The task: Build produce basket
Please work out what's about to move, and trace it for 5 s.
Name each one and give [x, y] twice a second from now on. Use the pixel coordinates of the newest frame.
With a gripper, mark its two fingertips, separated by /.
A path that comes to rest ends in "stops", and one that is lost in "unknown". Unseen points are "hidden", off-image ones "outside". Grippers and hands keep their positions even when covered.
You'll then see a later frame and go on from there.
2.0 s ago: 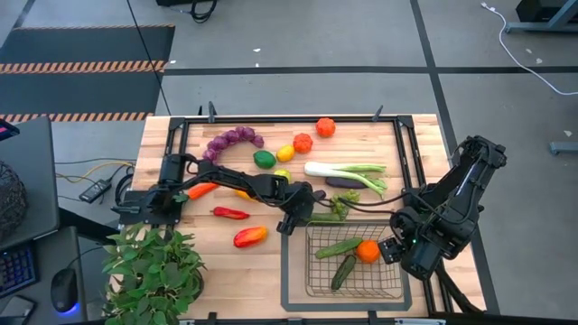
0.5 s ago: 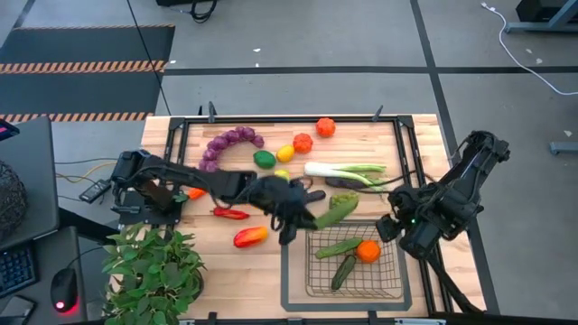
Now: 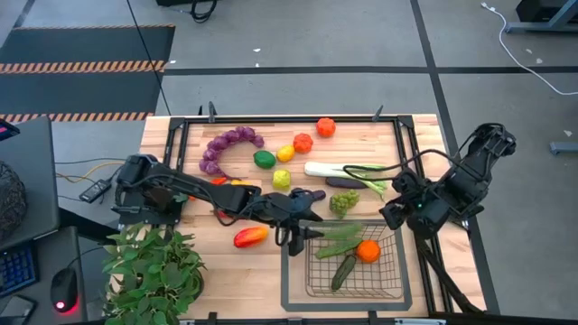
light green bumpy gourd: [338, 233] [337, 283] stops
slender purple eggplant: [305, 200] [305, 200] [305, 200] [305, 201] [305, 204] [315, 210] [324, 217] [328, 227] [328, 241] [328, 255] [328, 255]
robot's left gripper: [323, 221]/[325, 235] [308, 185]/[315, 196] [297, 179]/[300, 190] [306, 194]/[307, 205] [305, 194]/[307, 205] [304, 194]/[305, 198] [321, 199]/[322, 205] [334, 215]/[335, 223] [336, 220]/[339, 234] [319, 197]/[324, 208] [314, 211]/[317, 223]
robot's right gripper: [381, 211]/[394, 201] [382, 211]/[394, 201] [374, 197]/[388, 190] [370, 198]/[385, 194] [368, 205]/[383, 202] [368, 207]/[384, 203] [375, 202]/[390, 196] [377, 192]/[390, 184] [367, 203]/[379, 194] stops

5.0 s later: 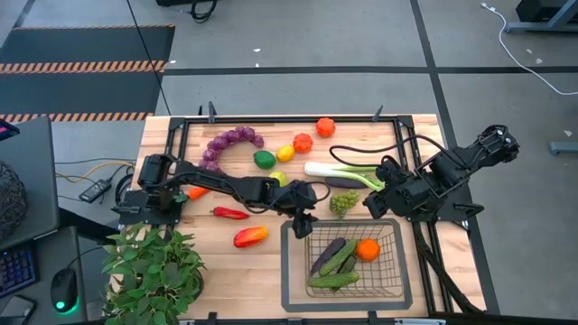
green grape bunch: [343, 203] [343, 203] [343, 203] [343, 203] [343, 203] [343, 203] [343, 203] [343, 203] [341, 202] [340, 196] [353, 226]
robot's left gripper: [314, 211]/[317, 223] [313, 209]/[317, 219] [314, 184]/[318, 193] [306, 172]/[309, 182] [301, 164]/[304, 173] [299, 164]/[303, 174] [298, 165]/[302, 174] [298, 165]/[302, 174] [297, 166]/[300, 175] [296, 164]/[300, 173] [291, 154]/[296, 162]
robot's right gripper: [364, 203]/[377, 195] [362, 197]/[375, 188] [349, 206]/[362, 199] [333, 204]/[345, 196] [337, 205]/[348, 195] [336, 208]/[343, 196] [337, 215]/[344, 203] [338, 207]/[342, 200] [342, 206]/[342, 205] [344, 196]/[344, 195] [360, 228]/[360, 228]

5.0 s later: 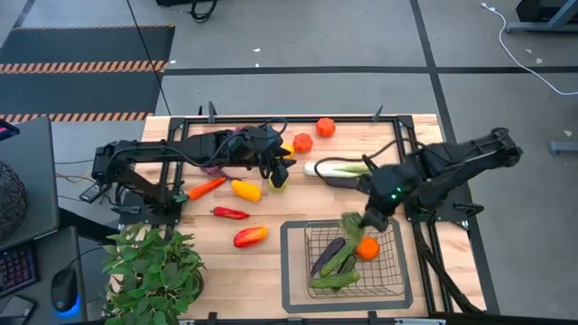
green grape bunch: [353, 226] [367, 250] [350, 261] [358, 265] stops
red-orange mango: [250, 237] [250, 237] [250, 237] [250, 237] [250, 237] [254, 235] [275, 231] [314, 225] [336, 226] [334, 236] [341, 246]
robot's left gripper: [291, 154]/[296, 162] [277, 181]/[282, 189] [248, 217]/[255, 229] [247, 229]/[252, 243] [247, 228]/[252, 245] [249, 228]/[253, 243] [267, 221]/[273, 236] [326, 217]/[331, 235] [331, 215]/[335, 234] [327, 216]/[333, 238] [284, 182]/[291, 203]
robot's right gripper: [360, 228]/[360, 228] [376, 249]/[377, 248] [369, 247]/[374, 235] [374, 255]/[380, 239] [382, 254]/[389, 239] [382, 249]/[389, 234] [387, 244]/[395, 229] [393, 238]/[401, 224] [405, 245]/[414, 232] [405, 243]/[414, 230] [402, 241]/[411, 228]

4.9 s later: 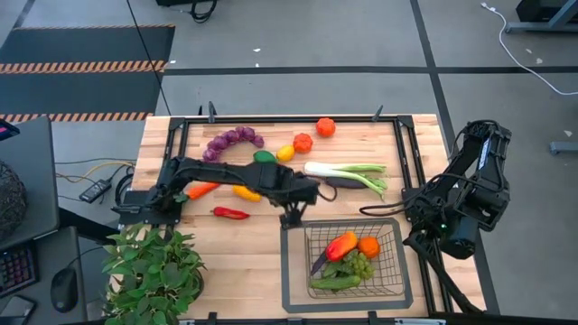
yellow-green pear: hidden hidden [277, 181] [277, 181] [277, 181] [277, 181] [277, 181] [280, 181] [288, 188] [295, 196] [298, 199]
robot's left gripper: [285, 190]/[292, 211] [269, 151]/[284, 165] [261, 150]/[276, 163] [270, 162]/[287, 174] [272, 169]/[291, 176] [273, 180]/[293, 182] [265, 175]/[285, 177] [268, 180]/[287, 181] [279, 185]/[297, 187] [287, 192]/[301, 194] [293, 199]/[304, 202]
robot's right gripper: [404, 243]/[413, 229] [397, 226]/[410, 218] [382, 205]/[397, 202] [376, 203]/[392, 201] [377, 204]/[390, 195] [380, 195]/[389, 183] [383, 185]/[392, 174] [383, 184]/[392, 173] [383, 185]/[393, 174] [385, 183]/[394, 171] [389, 181]/[397, 169]

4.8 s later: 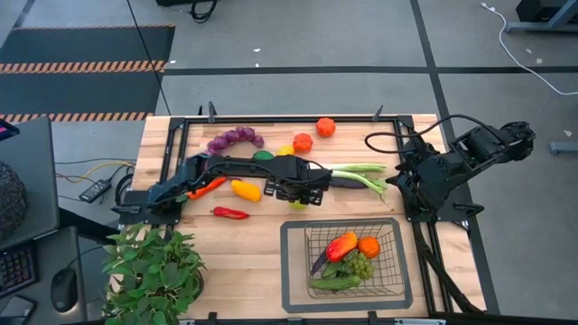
yellow-green pear: [298, 199] [299, 199] [299, 200] [305, 201] [318, 203] [331, 204] [344, 229] [344, 249] [346, 236] [331, 262] [324, 274]
robot's left gripper: [290, 198]/[300, 200] [292, 193]/[309, 200] [289, 189]/[308, 201] [292, 195]/[312, 205] [297, 196]/[314, 205] [321, 190]/[339, 199] [338, 225]/[350, 243] [342, 236]/[345, 260] [343, 224]/[350, 246] [344, 227]/[346, 254] [334, 220]/[340, 245]

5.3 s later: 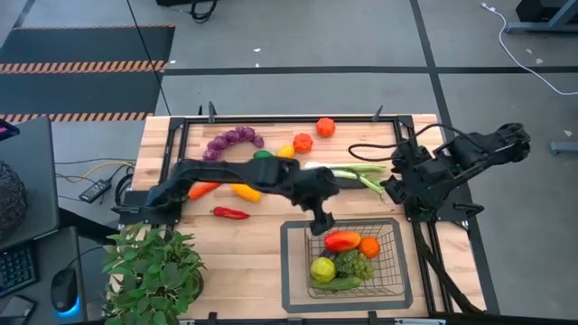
robot's left gripper: [326, 202]/[334, 226] [330, 163]/[338, 192] [307, 140]/[313, 171] [298, 125]/[304, 157] [269, 141]/[275, 163] [248, 157]/[254, 172] stops
robot's right gripper: [381, 183]/[391, 171] [357, 185]/[362, 174] [345, 177]/[345, 158] [327, 164]/[330, 144] [325, 158]/[329, 141] [303, 166]/[308, 153] [329, 174]/[330, 160] [321, 176]/[322, 163] [320, 177]/[321, 164] [324, 176]/[325, 166] [330, 172]/[331, 164]

